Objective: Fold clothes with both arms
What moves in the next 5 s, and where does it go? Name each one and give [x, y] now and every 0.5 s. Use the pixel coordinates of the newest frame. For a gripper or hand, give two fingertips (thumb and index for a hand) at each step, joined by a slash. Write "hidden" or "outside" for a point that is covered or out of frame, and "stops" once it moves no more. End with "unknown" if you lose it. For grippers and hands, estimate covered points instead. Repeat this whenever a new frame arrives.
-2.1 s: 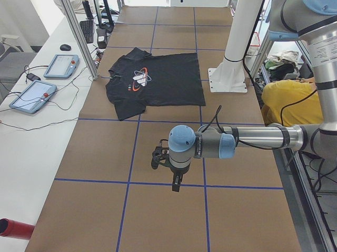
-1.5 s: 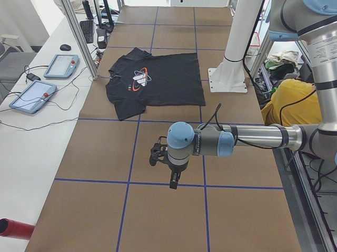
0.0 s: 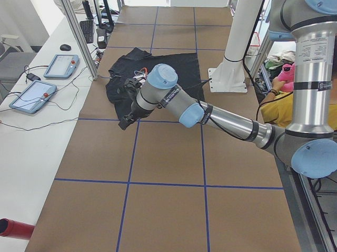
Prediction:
pink plush toy: [289, 78] [298, 75] [306, 71] [305, 72] [303, 73] [302, 74] [303, 74] [304, 74] [305, 73] stops
hand on the left: [284, 82]/[282, 76] [292, 79]/[292, 72] [299, 75]/[302, 68] [301, 76]/[304, 67] [303, 77]/[305, 65] [304, 77]/[306, 64] [304, 74]/[306, 61] [303, 71]/[305, 59] [303, 69]/[306, 57] stops
robot's left gripper: [126, 131]/[141, 120] [108, 113]/[123, 103] [115, 103]/[128, 92] [115, 102]/[125, 90] [118, 101]/[127, 90] stops
robot's right gripper: outside outside [160, 4]/[158, 0] [151, 19]/[151, 16] [138, 39]/[140, 36] [134, 48]/[136, 44] [135, 50]/[136, 47] [135, 50]/[136, 48] [134, 49]/[134, 49] [133, 49]/[133, 48] [129, 55]/[129, 55]

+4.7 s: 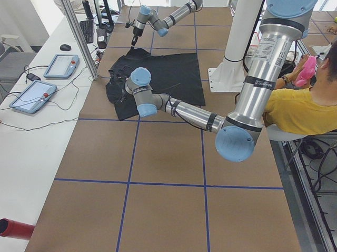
pink plush toy: [306, 71] [307, 72] [307, 72] [307, 71] [308, 66] [308, 64] [308, 64] [308, 66] [308, 66] [309, 64] [311, 62]
hand on the left: [303, 68]/[307, 56] [304, 69]/[308, 57] [305, 71]/[310, 59] [306, 72]/[310, 60] [308, 75]/[307, 63] [306, 72]/[308, 61] [306, 71]/[310, 60] [309, 72]/[313, 60] [309, 73]/[312, 59] [308, 73]/[308, 58] [307, 73]/[305, 57]
robot's left gripper: [119, 103]/[129, 92] [119, 103]/[129, 92] [119, 103]/[129, 92] [119, 103]/[128, 92] [119, 107]/[126, 96] [114, 111]/[119, 100] [117, 118]/[122, 107] [117, 119]/[121, 110] [117, 119]/[120, 112] [117, 119]/[120, 113] [118, 119]/[120, 115]
robot's right gripper: [132, 50]/[132, 50] [129, 57]/[129, 57] [129, 65]/[129, 65] [129, 69]/[130, 67] [128, 64]/[132, 59] [137, 49]/[139, 44] [143, 39]/[144, 35] stops

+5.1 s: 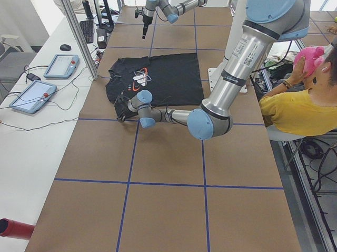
pink plush toy: [311, 61] [305, 67] [298, 73] [294, 78] [294, 82] [293, 83] [293, 83] [293, 83] [293, 82] [294, 79] [296, 75]
hand on the left: [306, 73]/[304, 57] [300, 73]/[298, 62] [295, 73]/[291, 66] [291, 75]/[287, 71] [293, 83]/[287, 77] [292, 83]/[285, 79] [291, 82]/[285, 78] [290, 81]/[285, 77] [290, 80]/[286, 75] [291, 78]/[285, 73] [292, 75]/[284, 70]
robot's left gripper: [118, 119]/[120, 115] [119, 117]/[119, 117] [120, 105]/[120, 105] [122, 89]/[122, 89] [131, 80]/[131, 80] [132, 80]/[132, 79] [132, 79]/[133, 73] [143, 84]/[146, 73] [164, 91]/[166, 80] [184, 101]/[186, 90] [200, 104]/[200, 93]
robot's right gripper: [143, 39]/[145, 34] [143, 39]/[144, 34] [143, 39]/[145, 34] [143, 39]/[145, 34] [143, 39]/[145, 34] [143, 39]/[145, 34] [144, 39]/[145, 34] [152, 38]/[154, 33] [168, 40]/[169, 35] [183, 41]/[184, 37] [187, 42]/[188, 38]

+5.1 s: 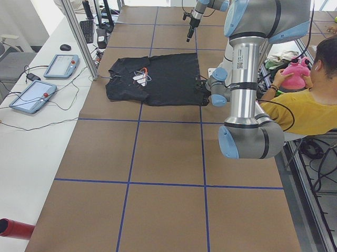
pink plush toy: [296, 75] [301, 68] [301, 64] [300, 62] [300, 62] [300, 63] [299, 67] [298, 71] [297, 74] stops
hand on the left: [292, 75]/[284, 69] [291, 74]/[285, 68] [291, 73]/[285, 66] [293, 70]/[285, 65] [293, 72]/[285, 67] [293, 74]/[285, 70] [293, 73]/[285, 69] [293, 73]/[286, 68] [290, 73]/[285, 68] [284, 75]/[284, 68] [288, 75]/[288, 68]
robot's left gripper: [201, 104]/[201, 93] [202, 106]/[202, 96] [202, 106]/[202, 98] [202, 106]/[202, 99] [202, 106]/[202, 101] [202, 102]/[202, 102] [202, 101]/[202, 101] stops
robot's right gripper: [187, 42]/[188, 38] [187, 42]/[188, 38] [188, 42]/[188, 38] [188, 42]/[188, 38] [188, 42]/[188, 38] [187, 42]/[188, 37] [188, 42]/[188, 38] [189, 45]/[190, 40] [189, 50]/[190, 46] [193, 53]/[194, 48] [195, 54]/[196, 51]

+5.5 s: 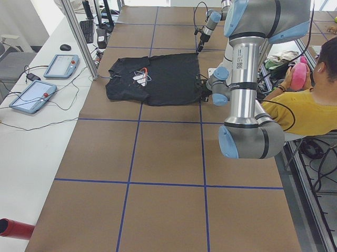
black printed T-shirt: [156, 80] [156, 80] [156, 80] [156, 80] [156, 79] [162, 78] [168, 76] [172, 76] [174, 76] [171, 77] [168, 77]
pink plush toy: [300, 75] [304, 73] [308, 71] [311, 70] [308, 71] [307, 71] [305, 70] [305, 72] stops
hand on the left: [292, 75]/[291, 67] [300, 75]/[300, 67] [307, 76]/[309, 67] [312, 77]/[313, 68] [307, 79]/[306, 69] [304, 77]/[304, 66] [301, 75]/[303, 63] [302, 72]/[306, 60] [302, 71]/[307, 59] [301, 72]/[303, 61] [303, 73]/[303, 63]
hand on the right: [307, 72]/[307, 65] outside outside outside outside outside outside outside outside [311, 78]/[313, 70] outside
robot's left gripper: [201, 98]/[201, 98] [200, 98]/[200, 98] [200, 98]/[200, 98] [200, 98]/[200, 98] [200, 97]/[200, 97] [202, 88]/[203, 88] [210, 78]/[210, 78] [217, 74]/[217, 74] [206, 77]/[206, 77] [185, 77]/[185, 77] [165, 72]/[165, 72]
robot's right gripper: [196, 55]/[196, 52] [196, 55]/[196, 54] [196, 55]/[196, 54] [196, 55]/[196, 54] [194, 53]/[194, 53] [195, 49]/[195, 49] [210, 41]/[210, 41] [222, 33]/[221, 33] [210, 33]/[210, 33] [198, 32]/[198, 32] [187, 32]/[187, 32]

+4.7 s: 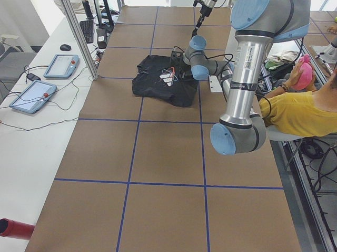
black printed T-shirt: [170, 77] [167, 77] [164, 77] [162, 76] [160, 74] [158, 75] [156, 76] [153, 78] [152, 78] stops
pink plush toy: [304, 74] [305, 74] [307, 74] [305, 75] [294, 77] [291, 77] [289, 77] [288, 78] [287, 79] [288, 79] [293, 80]
hand on the left: [301, 72]/[302, 61] [304, 73]/[303, 63] [308, 74]/[305, 65] [305, 78]/[300, 69] [287, 86]/[283, 79] [283, 90]/[279, 84] [281, 92]/[276, 87] [279, 93]/[275, 88] [277, 93]/[274, 88] [280, 92]/[276, 86] [286, 85]/[288, 76]
hand on the right: [311, 78]/[313, 70] outside outside outside [302, 73]/[305, 69] [295, 75]/[297, 71] [294, 76]/[295, 72] [297, 76]/[298, 71] [300, 77]/[301, 73] [294, 79]/[295, 74] [296, 84]/[298, 80]
robot's left gripper: [178, 76]/[178, 76] [160, 72]/[160, 72] [150, 75]/[150, 75] [141, 80]/[141, 80] [136, 84]/[136, 84] [132, 89]/[132, 89] [128, 91]/[128, 91] [124, 90]/[124, 90] [124, 92]/[124, 92] [124, 94]/[124, 94] [124, 91]/[127, 87]
robot's right gripper: [194, 32]/[194, 32] [183, 33]/[184, 33] [170, 38]/[170, 37] [160, 39]/[160, 39] [153, 39]/[153, 39] [148, 43]/[148, 43] [147, 42]/[147, 42] [147, 42]/[147, 42] [147, 43]/[147, 43] [147, 44]/[147, 44] [146, 46]/[149, 43]

